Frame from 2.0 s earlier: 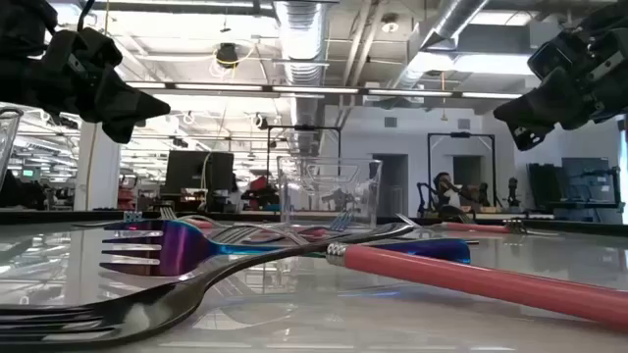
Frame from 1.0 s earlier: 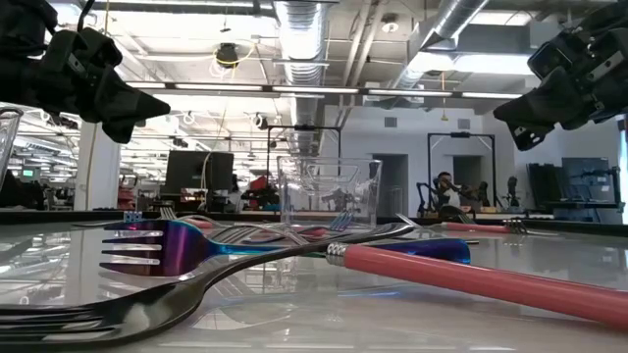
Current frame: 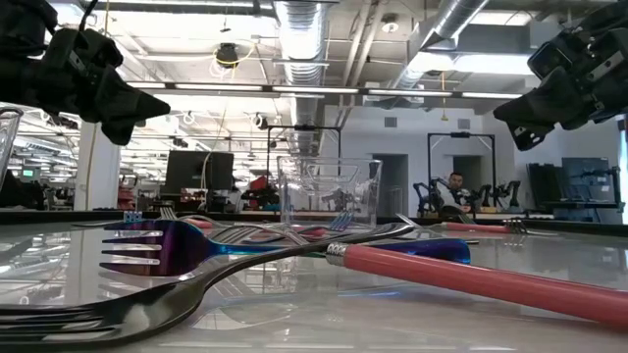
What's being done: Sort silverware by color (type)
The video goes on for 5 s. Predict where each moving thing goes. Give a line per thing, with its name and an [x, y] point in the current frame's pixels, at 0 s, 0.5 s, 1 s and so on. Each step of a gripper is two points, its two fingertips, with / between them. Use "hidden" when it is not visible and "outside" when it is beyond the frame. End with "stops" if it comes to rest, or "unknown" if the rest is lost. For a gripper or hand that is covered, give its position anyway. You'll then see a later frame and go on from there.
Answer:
dark metal fork: [514, 227] [514, 227] [514, 227] [514, 227] [514, 227] [514, 227] [514, 227] [513, 223] [509, 212] [505, 203] hidden
robot's left gripper: [168, 112]/[168, 112] [174, 108]/[174, 108] [183, 83]/[183, 83] [212, 110]/[212, 110] [228, 117]/[228, 117] [236, 115]/[239, 107] [234, 120]/[241, 104] [233, 121]/[240, 104] [231, 126]/[235, 108] [226, 130]/[229, 111] [226, 129]/[229, 111]
robot's right gripper: [493, 113]/[491, 116] [492, 118]/[490, 120] [467, 82]/[466, 84] [418, 53]/[418, 56] [386, 69]/[387, 72] [472, 150]/[487, 151] [490, 204]/[518, 203] [498, 228]/[523, 229] [508, 233]/[511, 233] [484, 187]/[486, 187] [438, 74]/[440, 76]

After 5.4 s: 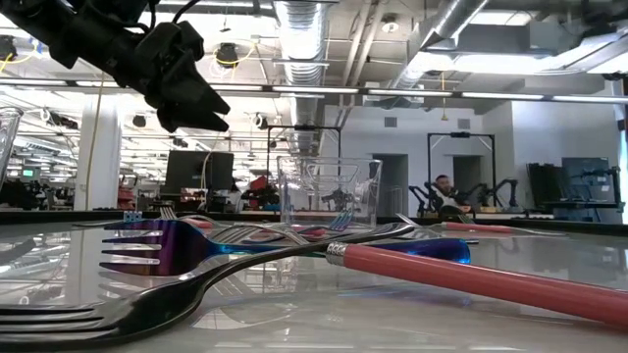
robot's left gripper: [227, 127]/[228, 112] [228, 126]/[228, 112] [227, 127]/[229, 111] [227, 128]/[228, 112] [226, 130]/[228, 115] [226, 129]/[229, 115] [227, 128]/[229, 114] [227, 128]/[230, 113] [226, 130]/[231, 112] [225, 131]/[232, 113] [217, 137]/[223, 123]
robot's right gripper: outside outside outside outside outside outside outside [513, 76]/[528, 95] [560, 146]/[560, 146] [608, 144]/[608, 145] [483, 63]/[483, 64]

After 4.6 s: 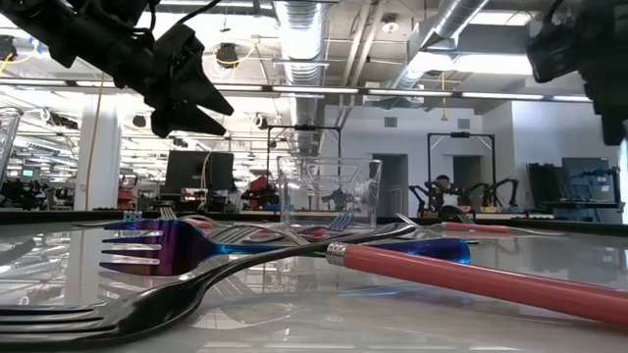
bluish metal fork: [132, 218] [132, 218] [132, 218] [132, 218] [132, 218] [132, 218] [132, 218] [132, 218] [136, 215] [151, 200] [201, 152]
robot's left gripper: [225, 131]/[232, 113] [202, 139]/[210, 128] [141, 176]/[165, 174] [175, 185]/[200, 179] [155, 184]/[177, 185] [140, 185]/[165, 187] [115, 207]/[147, 209] [110, 217]/[144, 217] [126, 217]/[139, 216] [152, 199]/[163, 198] [206, 148]/[216, 146]
robot's right gripper: [597, 142]/[597, 142] [464, 45]/[465, 46] [443, 51]/[443, 53] [430, 47]/[430, 48] [419, 35]/[419, 37] [428, 18]/[428, 20] [424, 26]/[424, 28] [459, 39]/[458, 41] [473, 32]/[472, 34] stops

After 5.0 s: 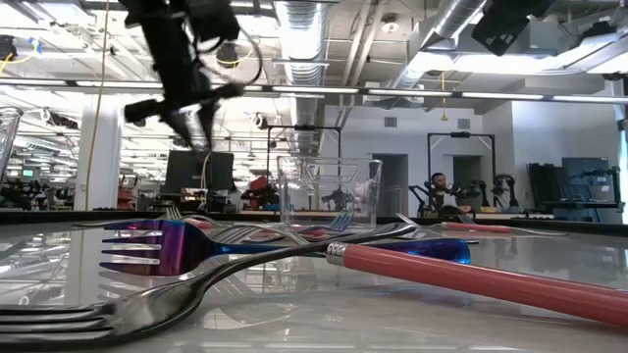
bluish metal fork: [201, 152] [307, 133] [326, 161] [339, 209] [342, 220] stops
pink-handled fork: [457, 227] [457, 227] [457, 227] [457, 227] [457, 227] [457, 227] [457, 227] [457, 227] [456, 227] [457, 215] [422, 107]
robot's left gripper: [206, 148]/[216, 146] [306, 133]/[313, 125] [325, 162]/[335, 155] [319, 164]/[336, 152] [300, 128]/[317, 115] [223, 98]/[238, 94] [211, 118]/[225, 114] [220, 116]/[236, 108] [220, 114]/[236, 106] [211, 116]/[227, 108] [267, 72]/[279, 56]
robot's right gripper: [473, 35]/[472, 37] [457, 26]/[456, 27] [455, 25]/[454, 27] [453, 26]/[453, 28] [446, 36]/[445, 38] [387, 90]/[387, 92] [432, 168]/[445, 174] [437, 226]/[451, 226] [447, 236]/[453, 236] [445, 213]/[448, 213] [411, 99]/[414, 102]

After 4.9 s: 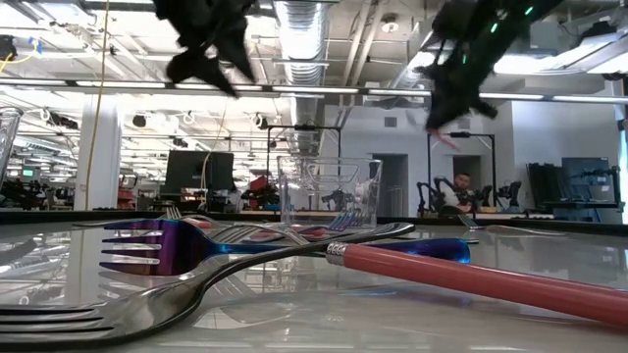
pink-handled fork: [434, 133] [376, 4] hidden hidden [263, 14] hidden hidden hidden hidden hidden hidden
robot's left gripper: [245, 92]/[259, 79] [333, 24]/outside outside outside [307, 2]/outside outside outside outside outside outside [271, 22]/outside
robot's right gripper: [422, 127]/[426, 129] outside outside outside outside [352, 1]/[346, 37] outside/[331, 38] outside outside outside/[381, 34] [364, 221]/[358, 220]

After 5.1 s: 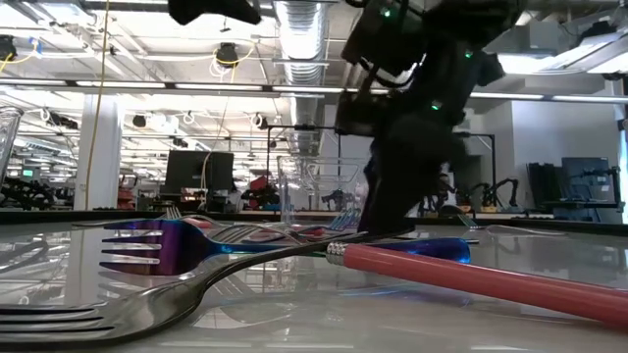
pink fork with bluish tines: [302, 231] [343, 235] [378, 26] hidden hidden hidden hidden hidden hidden hidden hidden
iridescent fork: [245, 238] [245, 238] [245, 238] [245, 238] [245, 238] [245, 238] [245, 238] [245, 238] [245, 238] [245, 227] [243, 180]
robot's left gripper: [261, 18]/outside outside outside [213, 10]/outside [232, 10]/outside [232, 12]/outside [241, 39]/outside [203, 187]/[225, 178] [187, 234]/[205, 242] [181, 235]/[189, 241] [201, 146]/[206, 144]
robot's right gripper: [357, 236]/[356, 234] [360, 241]/[361, 241] [412, 15]/[413, 18] outside outside outside outside outside outside outside outside

